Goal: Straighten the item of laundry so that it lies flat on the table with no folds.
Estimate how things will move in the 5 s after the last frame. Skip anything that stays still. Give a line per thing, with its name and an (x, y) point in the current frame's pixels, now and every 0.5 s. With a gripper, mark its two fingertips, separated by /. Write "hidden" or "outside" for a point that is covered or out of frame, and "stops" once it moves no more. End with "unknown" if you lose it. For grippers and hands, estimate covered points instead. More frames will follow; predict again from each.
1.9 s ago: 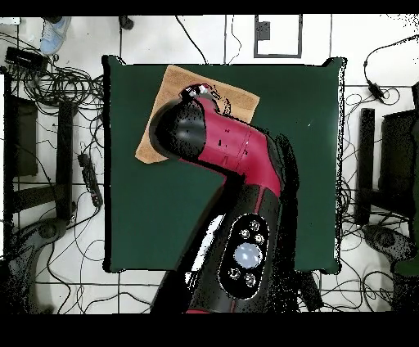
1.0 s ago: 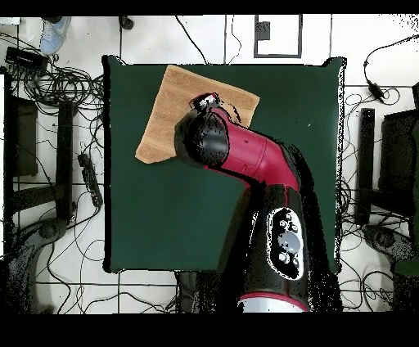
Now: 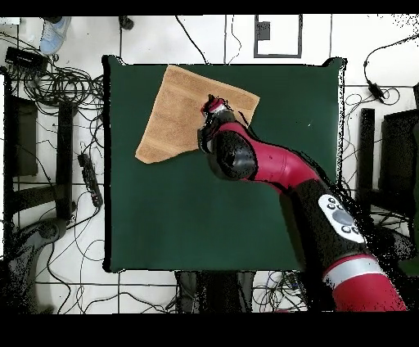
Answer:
gripper: (215, 97)/(222, 108) (200, 99)/(207, 109) (172, 109)/(179, 117) (161, 109)/(170, 117) (176, 109)/(185, 117) (193, 115)/(200, 124) (208, 122)/(214, 131) (205, 137)/(211, 145) (190, 152)/(195, 159) (186, 148)/(191, 155) (176, 137)/(181, 143)

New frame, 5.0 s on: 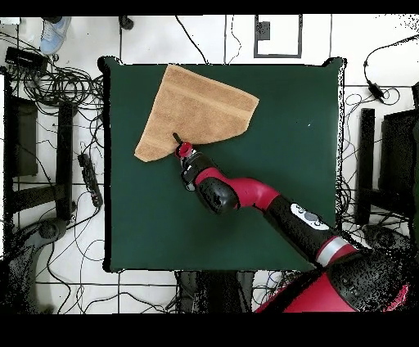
orange towel: (192, 111) (187, 108) (186, 107) (194, 108) (209, 110) (223, 119) (224, 127) (223, 134) (222, 140) (219, 149) (215, 156)
gripper: (174, 134)/(179, 140) (167, 128)/(167, 128) (166, 126)/(166, 126) (179, 130)/(179, 130) (204, 132)/(204, 132) (219, 134)/(219, 134) (217, 136)/(217, 136) (218, 142)/(218, 142) (216, 151)/(216, 151) (210, 162)/(210, 162) (204, 171)/(204, 171)

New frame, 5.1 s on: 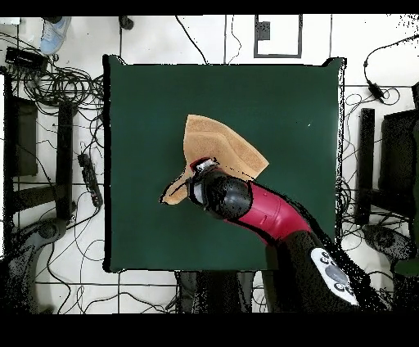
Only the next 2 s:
gripper: (204, 171)/(204, 171) (195, 174)/(198, 180) (186, 167)/(191, 179) (185, 167)/(189, 179) (182, 168)/(187, 180)

